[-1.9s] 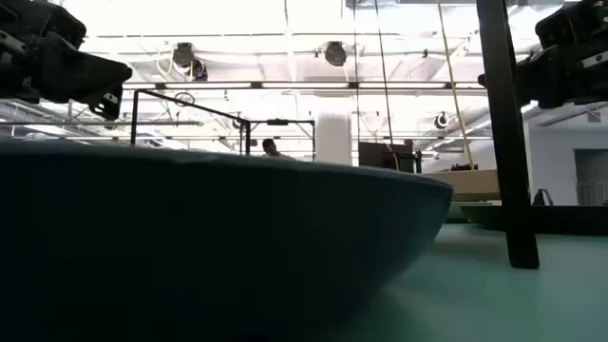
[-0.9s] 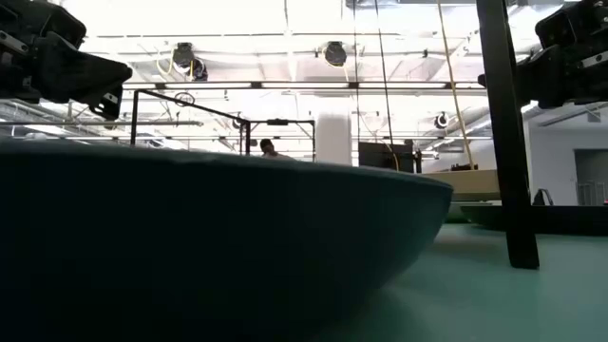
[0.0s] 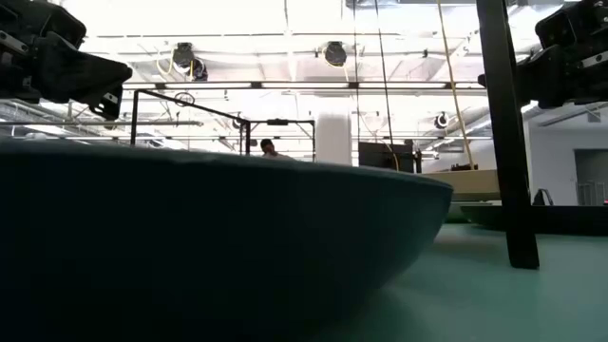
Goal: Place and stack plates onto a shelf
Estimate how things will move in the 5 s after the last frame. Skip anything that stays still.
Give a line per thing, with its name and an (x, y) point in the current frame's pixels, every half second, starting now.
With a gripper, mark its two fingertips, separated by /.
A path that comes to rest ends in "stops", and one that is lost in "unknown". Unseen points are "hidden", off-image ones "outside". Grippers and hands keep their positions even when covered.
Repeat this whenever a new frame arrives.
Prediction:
robot's left gripper: (128, 72)/(123, 69) (128, 72)/(123, 69) (128, 72)/(123, 69) (128, 72)/(123, 69) (128, 72)/(123, 69) (128, 72)/(123, 69) (128, 72)/(123, 69) (128, 72)/(123, 69) (128, 72)/(123, 69) (129, 67)/(124, 63) (129, 59)/(124, 56)
robot's right gripper: (478, 92)/(478, 92) (478, 92)/(478, 92) (478, 92)/(478, 92) (478, 92)/(478, 92) (478, 92)/(478, 92) (476, 79)/(476, 79) (462, 52)/(462, 52) outside outside outside outside

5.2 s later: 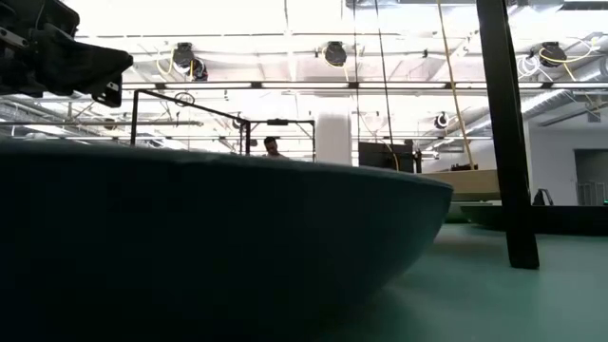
robot's left gripper: (129, 59)/(125, 57) (148, 77)/(145, 75) (145, 3)/outside outside outside outside outside outside outside stops
robot's right gripper: outside outside outside outside outside (478, 30)/(478, 30) (512, 124)/(512, 124) (536, 132)/(536, 132) (581, 121)/(581, 121) outside outside/(591, 164)

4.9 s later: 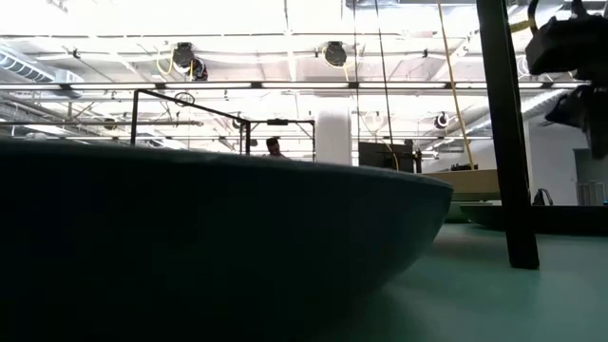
black plate: (561, 219) (561, 219) (561, 219) (564, 212) (563, 216) (562, 213) (561, 196) (543, 163) (521, 95) (471, 48) (402, 22)
robot's right gripper: outside/(591, 151) outside/(598, 189) outside/(604, 215) outside outside outside (602, 169)/(602, 169) (565, 125)/(565, 125) (533, 56)/(533, 56) (485, 8)/(485, 8) outside

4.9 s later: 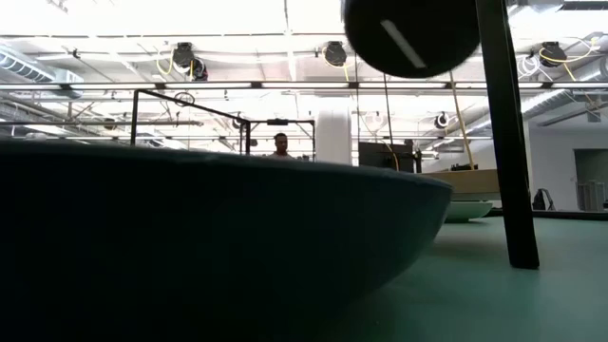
black plate: (411, 18) (367, 40) (376, 69) (387, 67) (389, 86) (403, 100) (399, 111) (412, 120) (430, 131) (430, 140) (436, 154)
robot's right gripper: outside outside (337, 19)/(337, 19) outside (350, 33)/(350, 33) (355, 39)/(355, 39) (341, 55)/(341, 55) (349, 73)/(349, 73) (361, 111)/(361, 111) (353, 104)/(361, 110) (336, 94)/(346, 102)

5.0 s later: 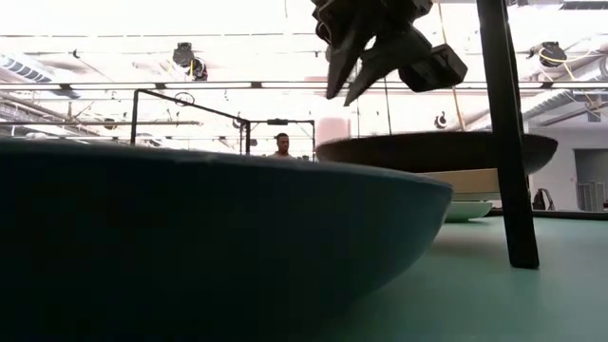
robot's right gripper: (336, 94)/(346, 102) (325, 119)/(325, 119) (367, 144)/(367, 144) (386, 169)/(386, 169) (394, 169)/(394, 169) (400, 176)/(400, 176) (400, 186)/(400, 186) (391, 178)/(391, 178) (372, 113)/(372, 113) (331, 23)/(331, 23) outside

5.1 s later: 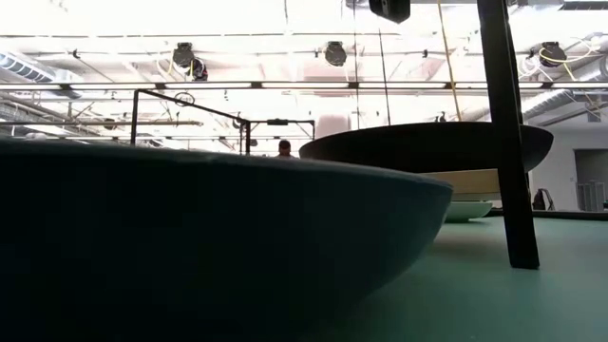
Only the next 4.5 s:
white plate: hidden hidden hidden hidden hidden hidden hidden hidden (29, 177) (43, 103)
robot's left gripper: outside (65, 47)/(77, 40) (48, 94)/(76, 92) (52, 142)/(69, 154) (10, 193)/(12, 213) (31, 217)/(32, 228) (46, 221)/(46, 224) (41, 204)/(41, 204) (39, 150)/(38, 151) (67, 70)/(67, 69)

